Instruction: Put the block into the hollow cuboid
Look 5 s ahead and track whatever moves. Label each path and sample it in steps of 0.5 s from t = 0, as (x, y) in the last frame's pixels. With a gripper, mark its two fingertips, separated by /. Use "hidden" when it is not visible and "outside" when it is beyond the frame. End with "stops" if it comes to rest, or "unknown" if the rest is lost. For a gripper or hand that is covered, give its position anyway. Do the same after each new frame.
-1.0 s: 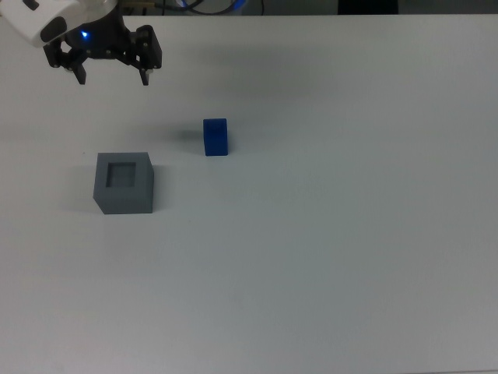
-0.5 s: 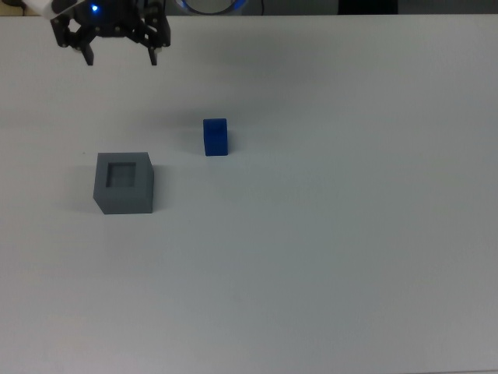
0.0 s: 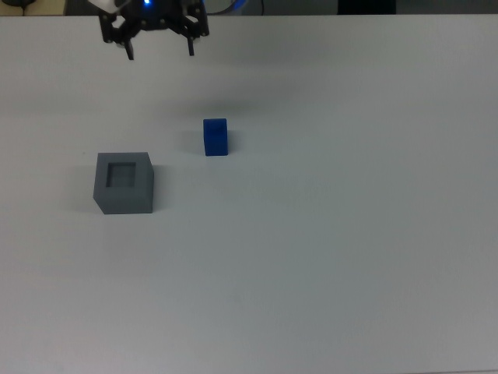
blue block: (216, 137) (216, 137) (216, 137) (216, 137) (216, 137) (212, 142) (174, 146) (122, 148) (112, 157) (116, 162) (117, 164)
gripper: (134, 56)/(188, 52) (152, 87)/(201, 82) (188, 118)/(233, 112) (193, 123)/(237, 119) (201, 127)/(230, 123) (203, 129)/(227, 126) (158, 131)/(186, 131) (104, 130)/(133, 131) (97, 140)/(125, 139) (101, 146)/(129, 145) (103, 148)/(130, 147)

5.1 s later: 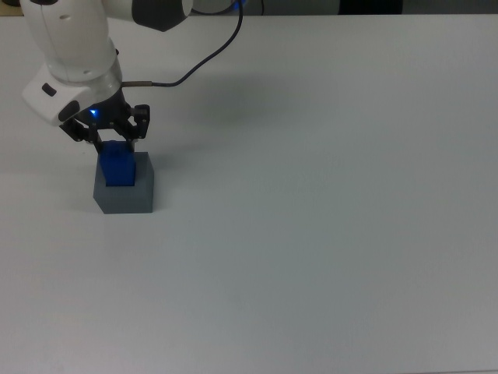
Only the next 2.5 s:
gripper: (103, 148)/(130, 147) (95, 148)/(143, 146) (88, 144)/(140, 141) (86, 107)/(141, 103) (119, 100)/(175, 93) (120, 101)/(176, 95)

